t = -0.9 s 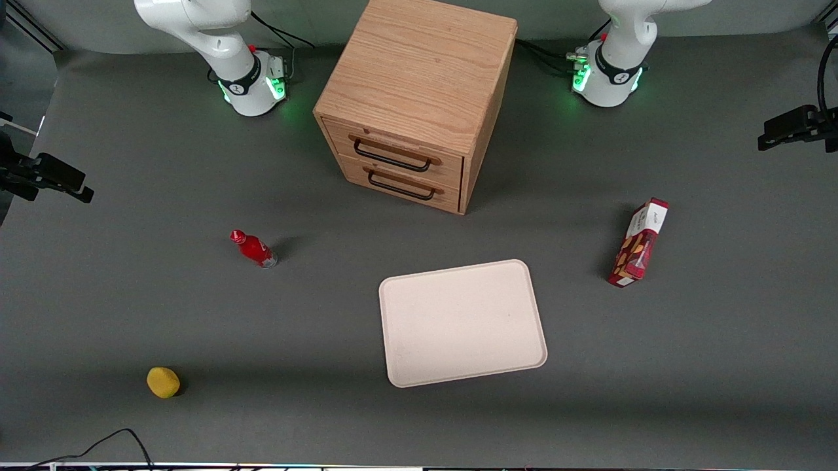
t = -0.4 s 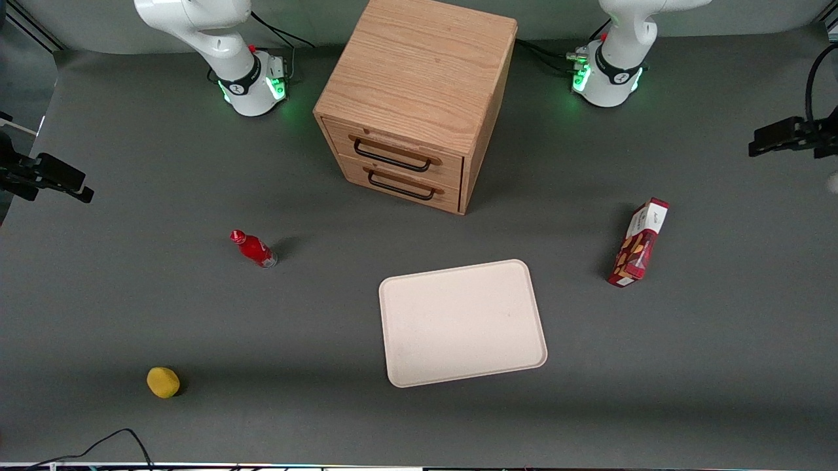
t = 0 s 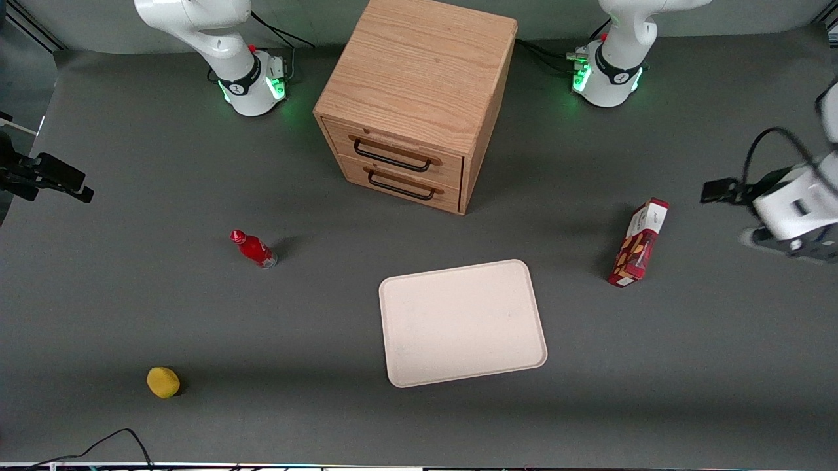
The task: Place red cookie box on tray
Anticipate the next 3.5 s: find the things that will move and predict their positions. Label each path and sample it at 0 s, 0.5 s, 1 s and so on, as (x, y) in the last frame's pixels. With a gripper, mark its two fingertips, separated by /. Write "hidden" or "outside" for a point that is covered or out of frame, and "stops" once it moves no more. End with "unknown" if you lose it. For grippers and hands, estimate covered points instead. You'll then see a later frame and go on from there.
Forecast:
red cookie box: (638, 243) (638, 243) (638, 243) (672, 226) (648, 222) (572, 274) (524, 310) (524, 310)
right gripper: (700, 201)/(703, 191) (635, 227)/(639, 217) (625, 238)/(633, 223) (663, 225)/(667, 212) (640, 222)/(641, 212) (560, 275)/(563, 264) (521, 299)/(524, 289) (551, 268)/(553, 258)

